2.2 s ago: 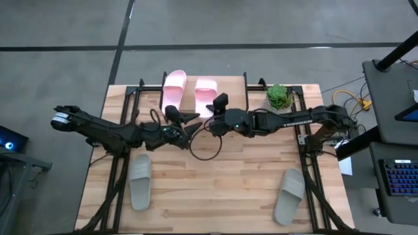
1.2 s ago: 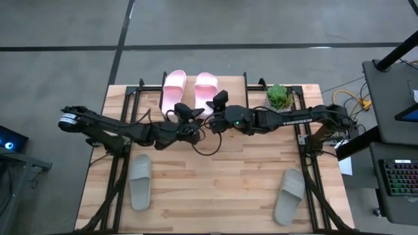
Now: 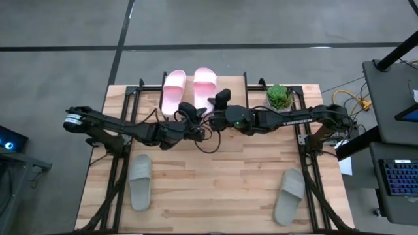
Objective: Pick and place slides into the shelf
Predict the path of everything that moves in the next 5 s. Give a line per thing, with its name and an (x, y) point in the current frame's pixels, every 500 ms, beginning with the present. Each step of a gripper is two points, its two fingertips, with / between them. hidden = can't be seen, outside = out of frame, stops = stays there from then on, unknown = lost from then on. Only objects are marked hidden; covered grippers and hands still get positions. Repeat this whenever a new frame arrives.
pink slide sandal: (204, 92) (196, 96) stops
robot's left gripper: (205, 108)/(205, 109) (195, 110)/(195, 112) (194, 109)/(194, 110) (195, 111)/(195, 112) (193, 111)/(193, 112) (192, 109)/(193, 115) (194, 112)/(195, 119) (195, 118)/(195, 125) (190, 111)/(192, 118) (191, 86)/(192, 93) (193, 84)/(192, 91)
robot's right gripper: (209, 104)/(209, 99) (215, 101)/(218, 90) (220, 103)/(223, 92) (220, 104)/(223, 93) stops

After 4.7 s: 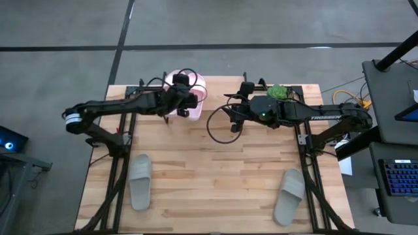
robot's left gripper: (192, 86)/(192, 94) (194, 82)/(193, 90) (193, 83)/(193, 88) (192, 84)/(192, 84) (192, 81)/(192, 81) (192, 80)/(192, 82) (192, 76)/(192, 83) (193, 78)/(193, 85) (190, 74)/(191, 81) (189, 74)/(191, 81) (189, 77)/(190, 84)

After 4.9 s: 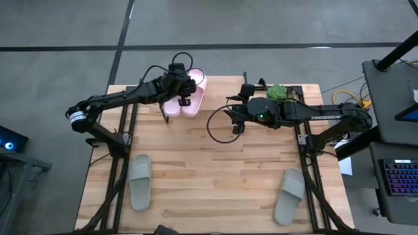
robot's left gripper: (189, 76)/(190, 83) (188, 81)/(190, 88) (177, 97)/(177, 106) (158, 111)/(158, 119) (146, 116)/(146, 124) (153, 134)/(154, 138) (144, 155)/(147, 158) (144, 159)/(147, 162) (145, 159)/(148, 162) (144, 163)/(148, 166) (142, 167)/(146, 170)
robot's right gripper: (224, 109)/(226, 98) (224, 109)/(226, 98) (222, 112)/(226, 101) (221, 128)/(224, 117) (220, 147)/(221, 135) stops

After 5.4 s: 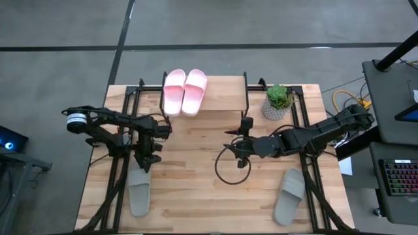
grey slide sandal: (139, 187) (139, 190) (139, 193) (139, 196) (140, 199) (140, 200) (141, 202) (144, 200) (154, 192) (164, 184) (174, 176)
robot's left gripper: (142, 169)/(146, 172) (141, 172)/(145, 175) (143, 175)/(146, 177) (142, 179)/(146, 180) (144, 181)/(147, 182) (145, 184)/(147, 185) (147, 185)/(147, 185) (149, 184)/(149, 184) (158, 179)/(158, 179) (168, 172)/(168, 172) (181, 161)/(181, 161)

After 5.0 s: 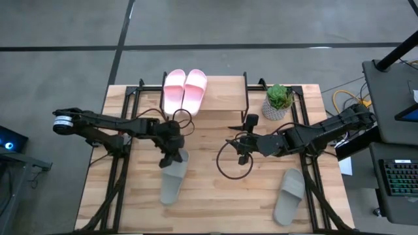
grey slide sandal: (174, 176) (179, 171) (180, 170) (180, 170) (180, 170) (180, 170) (181, 170) (182, 168) (181, 168) (183, 161) (186, 149)
robot's left gripper: (181, 161)/(181, 161) (187, 154)/(187, 154) (182, 154)/(182, 154) (180, 151)/(180, 151) (181, 156)/(180, 163) (181, 162)/(180, 168) (181, 159)/(180, 165) (181, 157)/(180, 162) (181, 159)/(181, 159) (182, 150)/(182, 150) (183, 139)/(183, 139)
robot's right gripper: (226, 139)/(228, 128) (226, 139)/(228, 128) (226, 139)/(229, 128) (226, 139)/(229, 128) (226, 139)/(229, 128) (226, 139)/(229, 128) (226, 139)/(229, 128) (226, 139)/(229, 128) (226, 139)/(229, 128) (226, 139)/(229, 128) (221, 153)/(222, 141)

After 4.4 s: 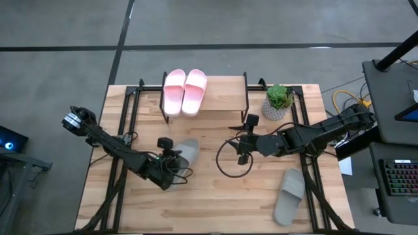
grey slide sandal: (182, 164) (185, 152) (189, 140) (194, 144) (197, 152) (197, 159) (197, 160) (208, 123) (211, 114) (211, 120) (210, 121)
robot's left gripper: (181, 152)/(181, 152) (183, 141)/(183, 141) (183, 131)/(183, 131) (190, 135)/(190, 135) (194, 141)/(194, 141) (197, 148)/(197, 148) (197, 148)/(197, 148) (179, 127)/(181, 131) (182, 125)/(185, 131) (191, 124)/(194, 131) (197, 116)/(199, 122)
robot's right gripper: (226, 139)/(229, 128) (223, 150)/(223, 139) (212, 150)/(214, 139) (212, 145)/(213, 134) (219, 145)/(217, 138) (217, 148)/(215, 141) (216, 147)/(216, 146) (227, 127)/(227, 127) (236, 119)/(237, 118) (233, 125)/(234, 124) (233, 127)/(233, 126)

